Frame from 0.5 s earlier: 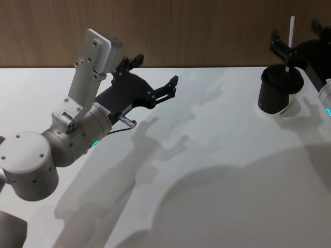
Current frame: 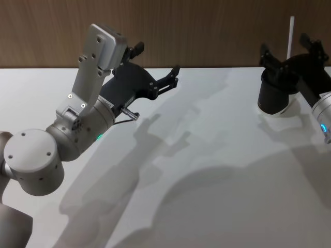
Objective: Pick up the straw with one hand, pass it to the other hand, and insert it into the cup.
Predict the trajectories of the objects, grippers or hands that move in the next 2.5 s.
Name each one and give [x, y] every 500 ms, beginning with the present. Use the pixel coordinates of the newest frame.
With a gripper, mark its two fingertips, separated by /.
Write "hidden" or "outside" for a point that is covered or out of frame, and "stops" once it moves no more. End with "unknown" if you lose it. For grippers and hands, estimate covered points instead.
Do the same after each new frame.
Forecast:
right gripper: [264, 45]/[304, 35] [246, 55]/[283, 47] [233, 61]/[269, 53] [228, 63]/[264, 55] stops

